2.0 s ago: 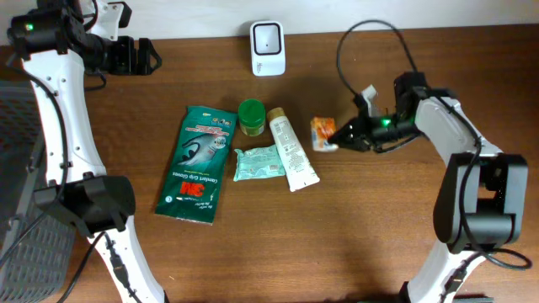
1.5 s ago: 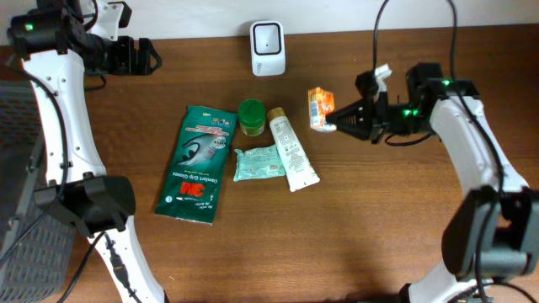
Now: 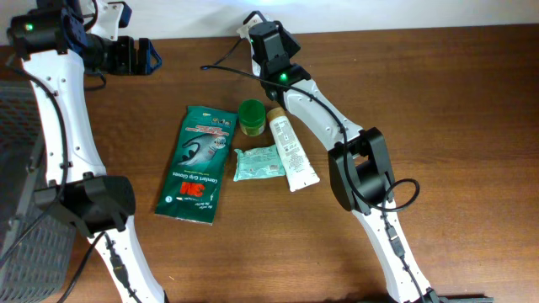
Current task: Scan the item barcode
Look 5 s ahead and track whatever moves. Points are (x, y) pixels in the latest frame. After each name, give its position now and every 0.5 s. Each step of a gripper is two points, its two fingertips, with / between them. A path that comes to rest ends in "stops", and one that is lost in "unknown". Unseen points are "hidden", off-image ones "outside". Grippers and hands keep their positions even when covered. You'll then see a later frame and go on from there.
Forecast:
small orange packet: hidden (267, 14) (405, 134) (444, 146) (444, 146) (444, 146) hidden (444, 146) (444, 146) (444, 146) hidden
white tube with gold cap: (293, 151) (293, 151) (293, 151) (293, 151) (292, 151) (293, 147) (304, 129) (323, 140) (323, 145) (303, 136) (294, 90)
robot's right gripper: (277, 35)/(277, 34) (290, 39)/(290, 39) (410, 135)/(410, 135) (435, 138)/(447, 146) (318, 137)/(339, 138) (289, 156)/(294, 157) (302, 137)/(302, 137) (327, 145)/(327, 145) (315, 155)/(324, 154) (289, 133)/(290, 133) (294, 106)/(295, 106)

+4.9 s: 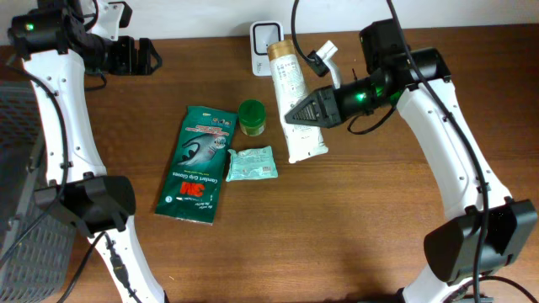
white tube with gold cap: (296, 103) (284, 40) (285, 30) hidden (420, 126) (427, 146) (431, 153) stops
light teal wipes pack: (252, 164) (252, 164) (252, 164) (252, 164) (252, 164) (252, 164) (252, 164) (252, 164) (308, 165) (332, 164) (329, 162)
robot's right gripper: (290, 118)/(290, 118) (294, 25)/(295, 24) (298, 42)/(299, 41) (292, 54)/(293, 54) (392, 101)/(393, 101) (423, 150)/(436, 156) (324, 115)/(336, 116) (213, 154)/(224, 154) (270, 177)/(282, 177) (357, 152)/(369, 153) (354, 164)/(362, 166)

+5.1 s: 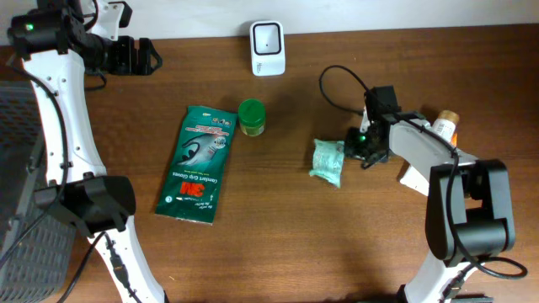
light teal wipes pack: (328, 162) (328, 161) (328, 160) (328, 160) (326, 120) (323, 81) (265, 61) (261, 7) hidden (339, 50) (377, 101)
robot's right gripper: (343, 144)/(352, 146) (299, 155)/(306, 157) (331, 169)/(340, 169) (341, 149)/(352, 152) (328, 156)/(329, 156) (331, 71)/(331, 71) (276, 43)/(276, 43) (265, 5)/(265, 5) (275, 13)/(275, 13) (416, 78)/(416, 78) (414, 129)/(433, 133)

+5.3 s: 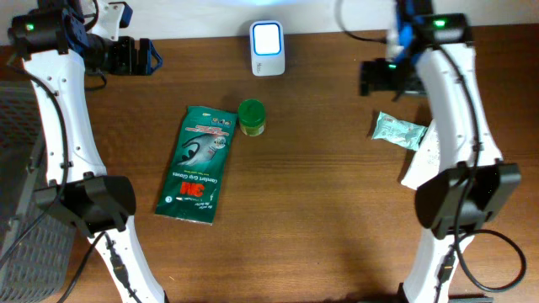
green-lidded jar: (252, 117) (252, 117) (259, 116) (309, 105) (326, 111) (325, 114) (325, 114) (332, 116) (337, 116) (338, 116) (312, 109)
robot's right gripper: (357, 90)/(399, 90) (237, 123)/(263, 98) (239, 125)/(256, 109) (286, 102)/(309, 100) (310, 104)/(341, 117) (308, 116)/(337, 96) (309, 113)/(334, 100) (321, 106)/(343, 110) (318, 113)/(350, 105) (325, 117)/(349, 111) (310, 111)/(327, 109)

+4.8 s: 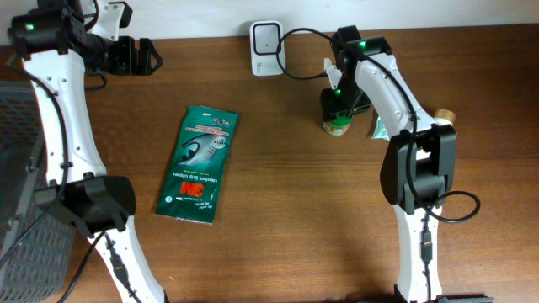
green-lidded jar: (338, 118) (273, 95) (271, 83) hidden hidden hidden hidden (418, 93) (410, 94) stops
robot's right gripper: (329, 119)/(346, 115) (273, 88)/(280, 92) (271, 83)/(280, 83) (264, 46)/(274, 29) (280, 15)/outside (264, 28)/(269, 3) (366, 64)/(389, 57) (405, 86)/(430, 88) (398, 77)/(436, 82) (253, 103)/(278, 99) (205, 160)/(226, 160)

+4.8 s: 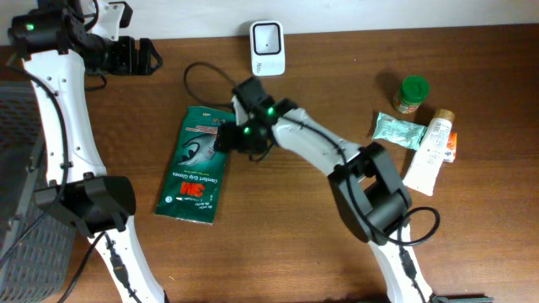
green 3M gloves package: (197, 164) (195, 166) (218, 164) (241, 162) (250, 161) (252, 160) (253, 161) (271, 131) (285, 131) (291, 158) (288, 152)
robot's left gripper: (123, 61)/(161, 60) (123, 61)/(161, 60) (125, 58)/(162, 53) (211, 125)/(211, 125) (239, 145)/(239, 145) (234, 145)/(234, 145) (242, 143)/(242, 143) (188, 118)/(189, 118) (161, 121)/(179, 115) (228, 119)/(229, 118) (262, 123)/(262, 123)
robot's right gripper: (214, 152)/(234, 152) (223, 161)/(223, 161) (272, 149)/(272, 149) (271, 149)/(271, 149) (278, 144)/(289, 147) (275, 152)/(286, 155) (257, 164)/(258, 164) (317, 134)/(317, 133) (278, 169)/(291, 151) (324, 136)/(347, 132) (320, 157)/(339, 156)

